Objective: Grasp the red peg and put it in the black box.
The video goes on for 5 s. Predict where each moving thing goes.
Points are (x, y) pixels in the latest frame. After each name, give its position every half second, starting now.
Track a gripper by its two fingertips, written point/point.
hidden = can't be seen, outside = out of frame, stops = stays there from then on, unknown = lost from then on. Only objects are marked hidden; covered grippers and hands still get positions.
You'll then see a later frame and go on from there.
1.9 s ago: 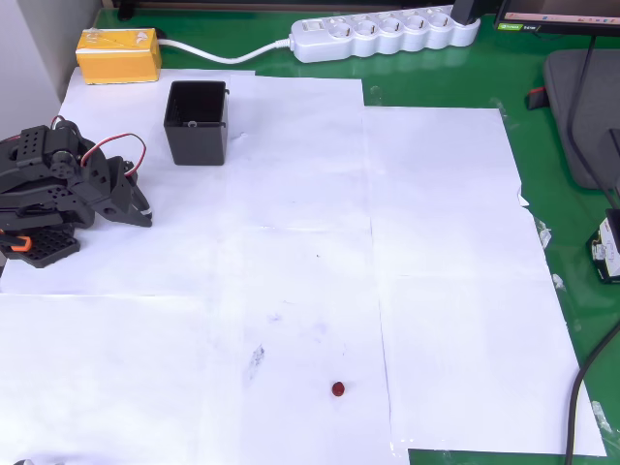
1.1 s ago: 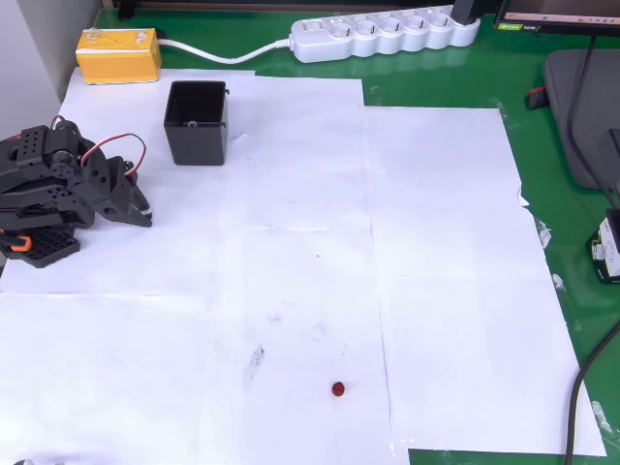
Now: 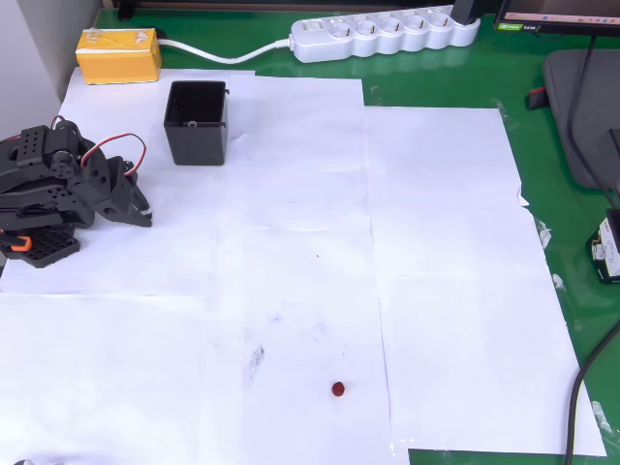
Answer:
black robot gripper: (150, 225)/(150, 216) (150, 225)/(150, 216) (150, 225)/(150, 216) (150, 225)/(150, 216) (150, 226)/(150, 218) (172, 229)/(172, 221) (218, 245)/(218, 237) (212, 277)/(213, 269) (253, 331)/(255, 323) (263, 359)/(265, 351) (274, 372)/(291, 342)

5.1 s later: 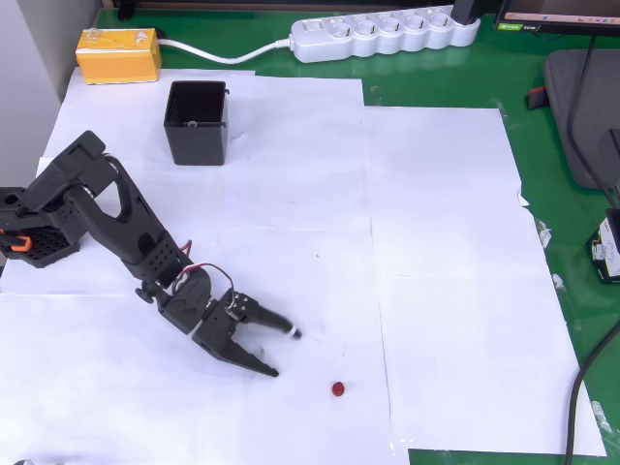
small red peg: (338, 388) (338, 388) (338, 388) (338, 388) (338, 388) (338, 388) (337, 387) (331, 377) (325, 368) (300, 319) (246, 212)
black robot gripper: (277, 374)/(299, 336) (285, 382)/(310, 316) (309, 395)/(334, 327) (330, 405)/(354, 335) (337, 405)/(360, 335) (337, 404)/(360, 339) (335, 401)/(355, 360) (329, 389)/(345, 359) (323, 378)/(334, 357) (298, 328)/(306, 314) (245, 222)/(252, 207)

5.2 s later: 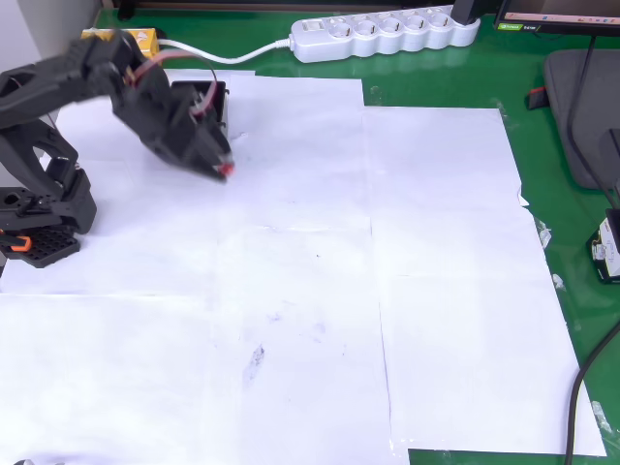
small red peg: (225, 170) (202, 104) (198, 85) (207, 111) (211, 127) stops
black robot gripper: (224, 179)/(231, 164) (201, 113)/(205, 99) (196, 94)/(199, 80) (198, 99)/(200, 69) (205, 106)/(207, 80) (202, 158)/(203, 148) (174, 230)/(174, 221) (152, 232)/(153, 223) stops

